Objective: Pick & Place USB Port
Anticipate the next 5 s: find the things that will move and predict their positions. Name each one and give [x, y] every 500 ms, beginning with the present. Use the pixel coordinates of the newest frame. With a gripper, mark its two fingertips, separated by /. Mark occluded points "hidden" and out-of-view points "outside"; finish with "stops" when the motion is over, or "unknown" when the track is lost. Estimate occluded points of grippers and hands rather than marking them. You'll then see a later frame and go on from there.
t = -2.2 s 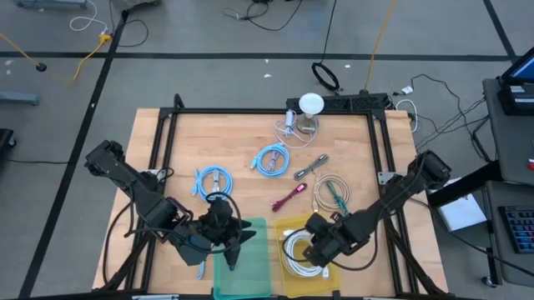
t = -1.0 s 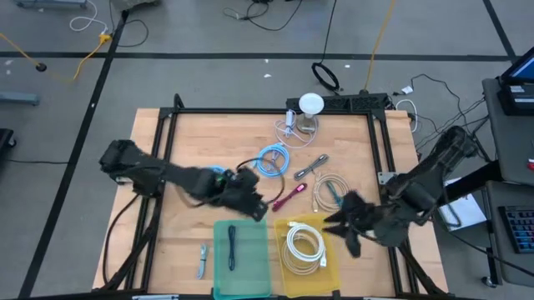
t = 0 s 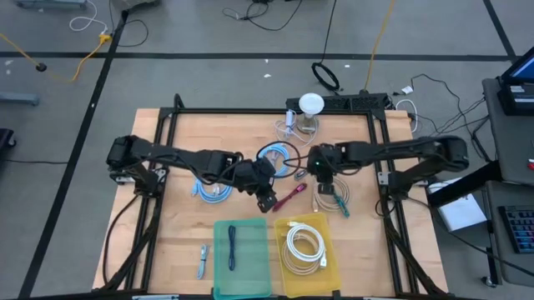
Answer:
dark gray bundled cable: [311, 167] [311, 167] [311, 167] [311, 168] [309, 171] [295, 177] [283, 183] [282, 183] [282, 183] [282, 185] [276, 184]
robot's left gripper: [271, 185]/[276, 193] [269, 189]/[274, 196] [266, 190]/[271, 197] [265, 193]/[270, 201] [264, 191]/[269, 199] [237, 167]/[244, 173] [221, 152]/[229, 157] [213, 163]/[220, 168] stops
robot's right gripper: [315, 177]/[315, 170] [311, 170]/[310, 163] [309, 167]/[308, 161] [312, 175]/[312, 173] [306, 164]/[306, 164] [273, 183]/[273, 183] [285, 186]/[285, 179] [283, 190]/[282, 176] [284, 187]/[284, 175] [284, 188]/[285, 178] [291, 184]/[291, 183]

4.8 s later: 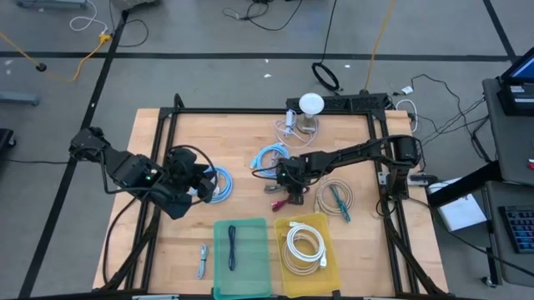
dark gray bundled cable: [283, 187] [266, 179] [260, 222] [257, 247] [257, 242] [256, 245] [251, 262] [246, 273] stops
robot's left gripper: [211, 166]/[218, 171] [211, 163]/[218, 168] [214, 166]/[221, 171] [247, 214]/[253, 219] [244, 231]/[248, 235] [242, 239]/[242, 239] [241, 241]/[242, 242] [241, 241]/[242, 242] [244, 250]/[244, 252] [248, 233]/[248, 234] [255, 213]/[256, 214]
robot's right gripper: [293, 190]/[293, 184] [274, 177]/[274, 177] [253, 223]/[254, 223] [257, 263]/[257, 263] [260, 245]/[260, 245] [258, 261]/[258, 261] [250, 272]/[252, 271] [242, 270]/[246, 268] [269, 286]/[270, 279] [333, 206]/[338, 201] [344, 205]/[353, 200]

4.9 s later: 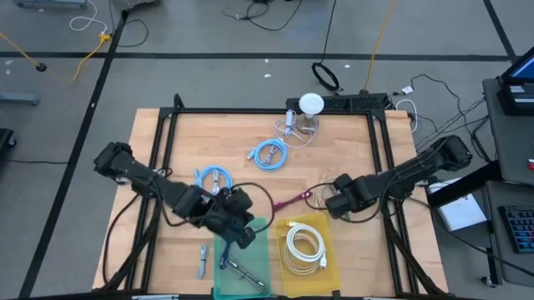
teal bundled cable: [340, 203] [340, 203] [340, 203] [340, 204] [317, 189] [304, 180] [294, 178] [283, 180] [277, 181] [276, 180] [264, 199]
robot's left gripper: [254, 217]/[254, 218] [256, 207]/[257, 209] [257, 206]/[258, 207] [256, 210]/[256, 211] [258, 197]/[259, 198] [271, 185]/[271, 185] [273, 172]/[269, 176] [280, 174]/[276, 180] [281, 179]/[276, 185] [278, 184]/[278, 184] [276, 198]/[276, 198]
robot's right gripper: [346, 202]/[354, 196] [336, 207]/[347, 201] [331, 199]/[340, 195] [335, 204]/[341, 201] [315, 188]/[316, 188] [296, 170]/[296, 170] [290, 170]/[291, 169] [280, 170]/[280, 170] [273, 171]/[273, 170] [272, 169]/[272, 169] [280, 176]/[280, 168]

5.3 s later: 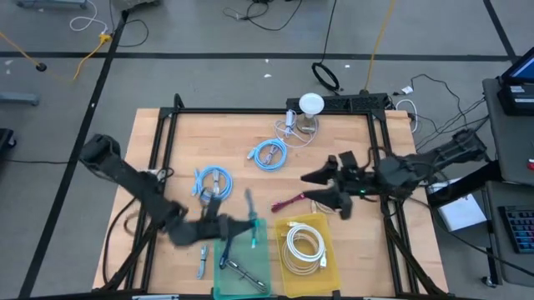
teal bundled cable: [252, 218] hidden hidden hidden [263, 253] stops
beige coiled cable: [330, 193] [330, 193] [330, 193] [330, 193] [330, 193] [330, 193] [330, 193] [331, 193] [334, 193] [335, 184] [321, 210]
robot's left gripper: [256, 224]/[256, 224] [261, 247]/[261, 247] [251, 256]/[251, 256] [255, 249]/[261, 249] [247, 201]/[253, 202] [236, 156]/[242, 159] [238, 150]/[244, 154] [235, 166]/[240, 170] [233, 167]/[238, 172] [234, 167]/[239, 171] [240, 175]/[245, 179]
robot's right gripper: [303, 193]/[300, 179] [326, 217]/[319, 201] [334, 230]/[326, 212] [334, 230]/[326, 213] [331, 227]/[325, 210] [318, 188]/[324, 176] [327, 199]/[334, 188] [337, 213]/[340, 201] [348, 209]/[350, 205] [335, 198]/[335, 197] [314, 244]/[314, 243]

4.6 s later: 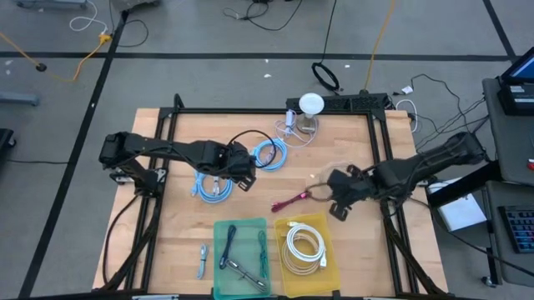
beige coiled cable: [335, 182] [317, 217] [303, 245] [297, 241] [295, 238] [299, 238] stops
robot's left gripper: [235, 167]/[240, 171] [241, 179]/[246, 182] [239, 196]/[245, 200] [239, 202]/[244, 205] [240, 202]/[246, 206] [237, 191]/[243, 194] [207, 159]/[213, 163] [218, 169]/[223, 172] [203, 182]/[213, 189] [210, 177]/[221, 183] [206, 184]/[217, 189]
robot's right gripper: [331, 197]/[332, 195] [313, 263]/[313, 261] [308, 269]/[309, 267] [297, 258]/[297, 257] [293, 257]/[295, 248] [300, 232]/[301, 222] [301, 218]/[303, 210] [296, 204]/[300, 194] [293, 199]/[296, 189] stops

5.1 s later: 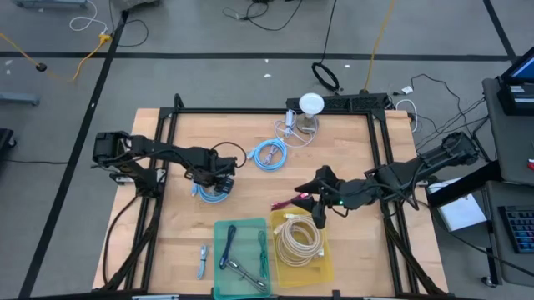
light gray bundled cable: [216, 183] [218, 188] [219, 191] hidden hidden hidden [254, 243] stops
robot's left gripper: [208, 185]/[218, 189] [217, 187]/[219, 187] [231, 213]/[232, 213] [247, 238]/[249, 238] [243, 249]/[244, 249] [241, 244]/[246, 244] [252, 241]/[259, 242] [204, 182]/[210, 185] [191, 175]/[195, 178] [188, 174]/[197, 178] [199, 168]/[210, 175]
robot's right gripper: [291, 201]/[295, 190] [290, 200]/[294, 190] [290, 195]/[293, 185] [292, 205]/[294, 194] [295, 214]/[296, 201] [297, 219]/[297, 206] [302, 215]/[302, 202] [300, 190]/[303, 179] [298, 185]/[302, 175] [293, 181]/[298, 172] [285, 183]/[290, 174]

